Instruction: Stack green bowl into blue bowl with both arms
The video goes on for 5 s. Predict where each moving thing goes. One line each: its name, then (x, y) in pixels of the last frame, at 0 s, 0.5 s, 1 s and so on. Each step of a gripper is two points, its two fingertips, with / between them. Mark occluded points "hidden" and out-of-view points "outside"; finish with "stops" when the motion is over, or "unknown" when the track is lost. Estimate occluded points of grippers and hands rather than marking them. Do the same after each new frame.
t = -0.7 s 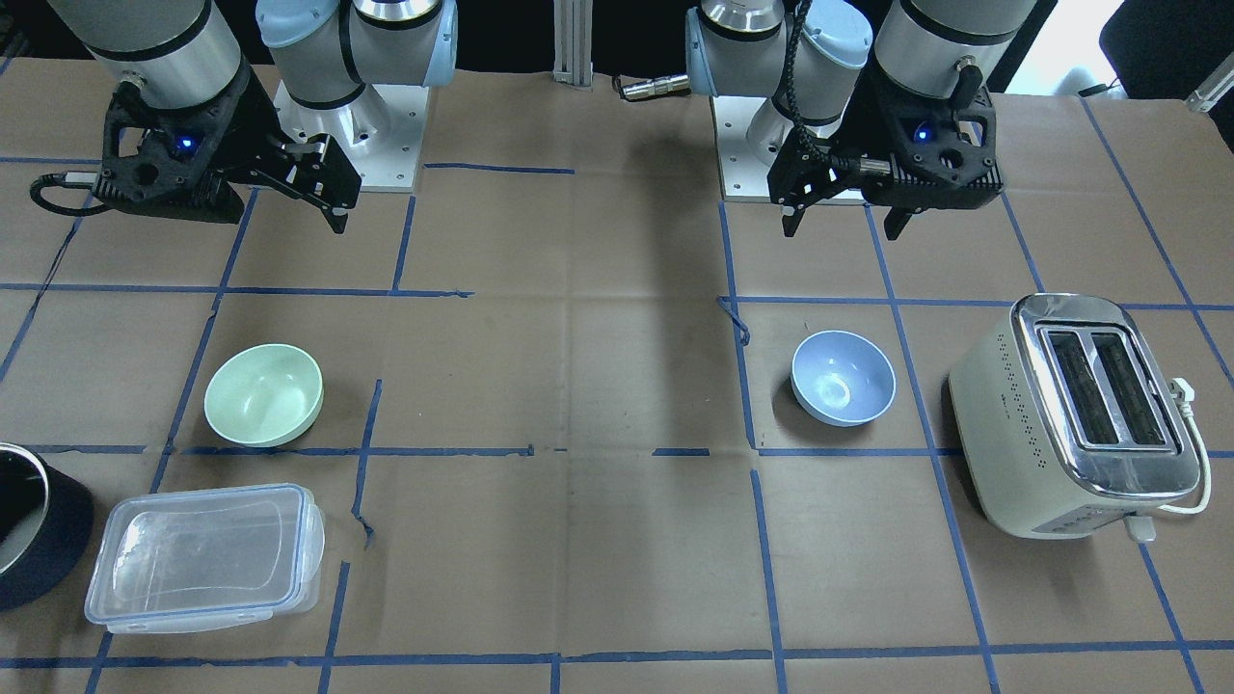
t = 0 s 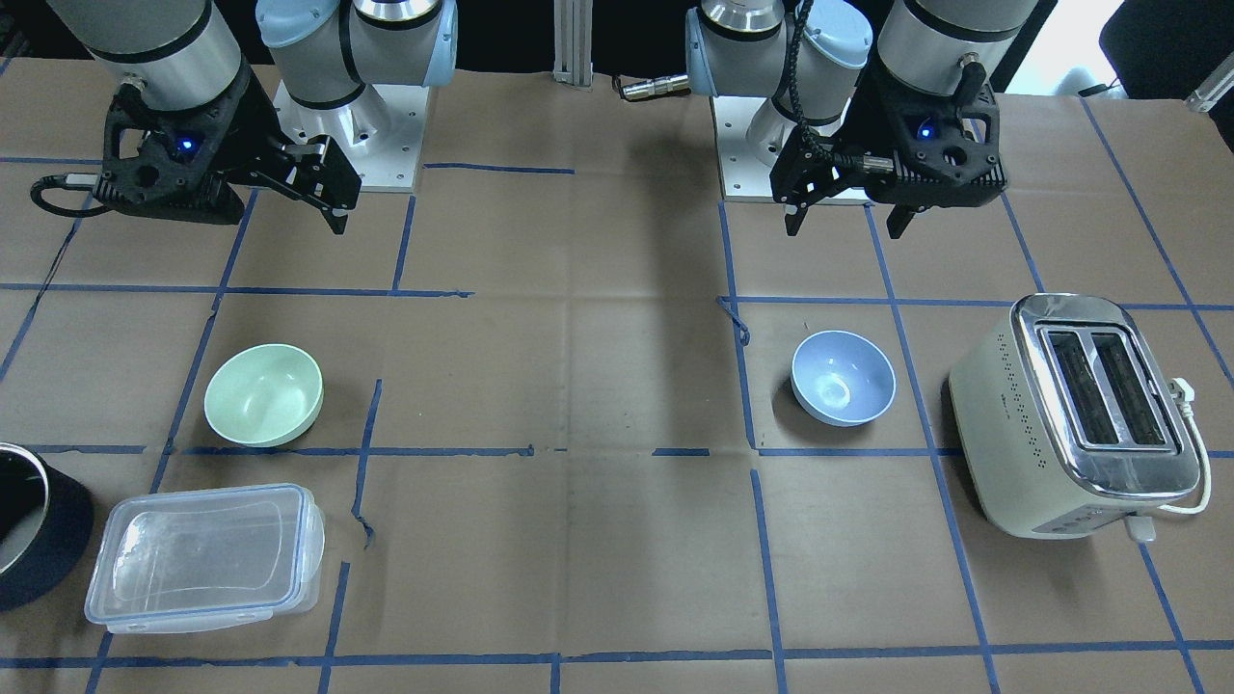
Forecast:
green bowl: (262, 395) (262, 395) (262, 395) (262, 395) (262, 395) (262, 395) (260, 390) (256, 379) (233, 359) (219, 321) (210, 278)
blue bowl: (843, 378) (843, 378) (843, 378) (843, 378) (843, 378) (843, 378) (817, 388) (765, 408) (664, 424) (601, 429) (557, 430)
robot's left gripper: (884, 236)/(792, 232) (886, 239)/(794, 234) (866, 272)/(782, 269) (835, 341)/(763, 338) (818, 377)/(753, 373) (799, 379)/(760, 377) (790, 381)/(787, 381) (730, 397)/(727, 397) (582, 412)/(579, 411) (517, 408)/(514, 407) (543, 406)/(507, 394)
robot's right gripper: (338, 227)/(244, 218) (303, 238)/(209, 237) (192, 261)/(105, 265) (190, 304)/(109, 307) (229, 350)/(156, 353) (258, 361)/(192, 365) (252, 367)/(204, 370) (220, 374)/(217, 375) (178, 354)/(174, 354) (144, 289)/(141, 290) (152, 280)/(149, 280)

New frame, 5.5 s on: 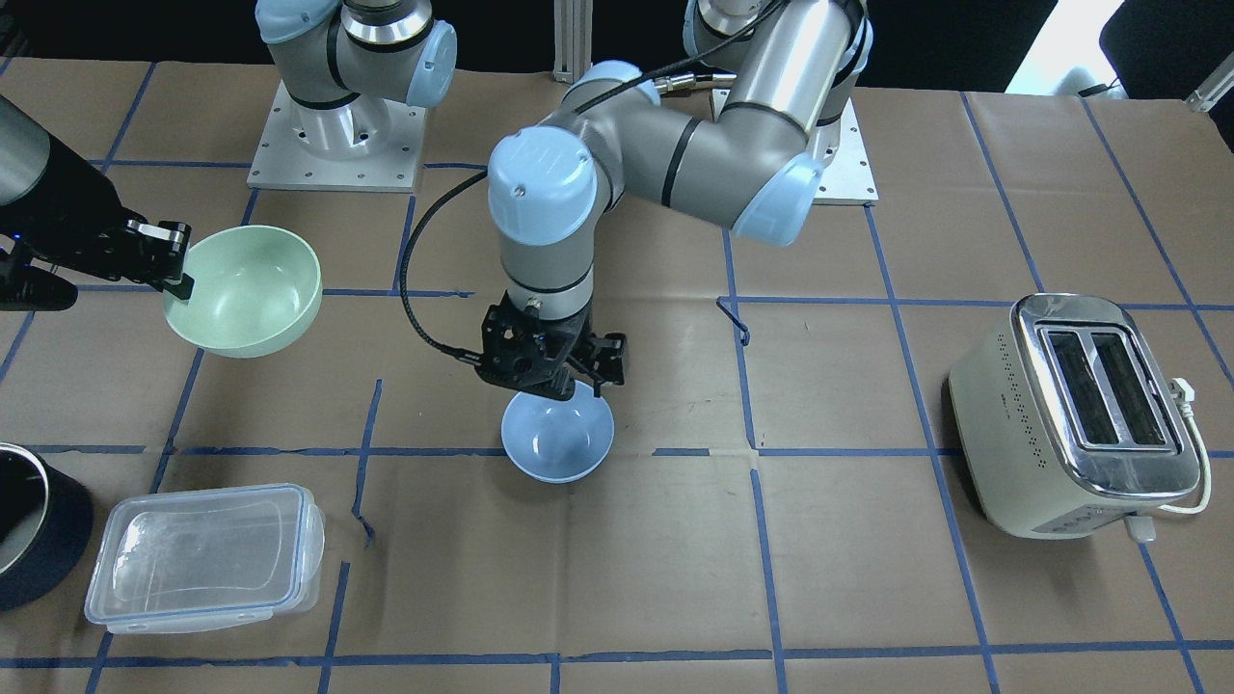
green bowl: (243, 291) (334, 317) (426, 343) (493, 387) (547, 423) (554, 426) stops
robot's left gripper: (596, 389)/(523, 371) (720, 307)/(634, 293) (848, 241)/(756, 232) (874, 225)/(783, 222) stops
robot's right gripper: (191, 292)/(187, 292) (260, 313)/(257, 313) (412, 339)/(408, 338) (483, 378)/(480, 377) (496, 410)/(493, 409) (514, 412)/(510, 411) (541, 411)/(488, 401) (511, 364)/(432, 350) (410, 275)/(316, 263) (343, 236)/(244, 225) (334, 228)/(236, 217)

